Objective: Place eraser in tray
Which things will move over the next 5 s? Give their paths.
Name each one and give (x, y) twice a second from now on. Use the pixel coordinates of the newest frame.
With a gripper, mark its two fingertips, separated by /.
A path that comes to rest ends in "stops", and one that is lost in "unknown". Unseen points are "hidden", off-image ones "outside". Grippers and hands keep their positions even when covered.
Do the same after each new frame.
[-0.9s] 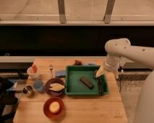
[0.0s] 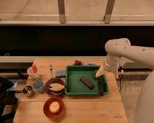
robot's right gripper: (99, 76)/(117, 77) (99, 76)/(117, 77) (99, 76)/(117, 77) (99, 75)/(117, 76) (88, 76)/(104, 73) (84, 78)/(98, 73) (80, 78)/(94, 73) (77, 80)/(90, 76) (78, 83)/(91, 79) (80, 85)/(91, 81) (84, 84)/(87, 83)

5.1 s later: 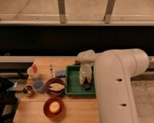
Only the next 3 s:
black rectangular eraser: (86, 83) (87, 74) (88, 67) (88, 68) (85, 73) (84, 76) (83, 79)
robot's right gripper: (85, 83)/(87, 82) (87, 76)/(88, 76) (89, 67)/(90, 66) (88, 69)/(89, 68) (85, 73)/(86, 73) (82, 78)/(86, 78) (77, 79)/(89, 78)

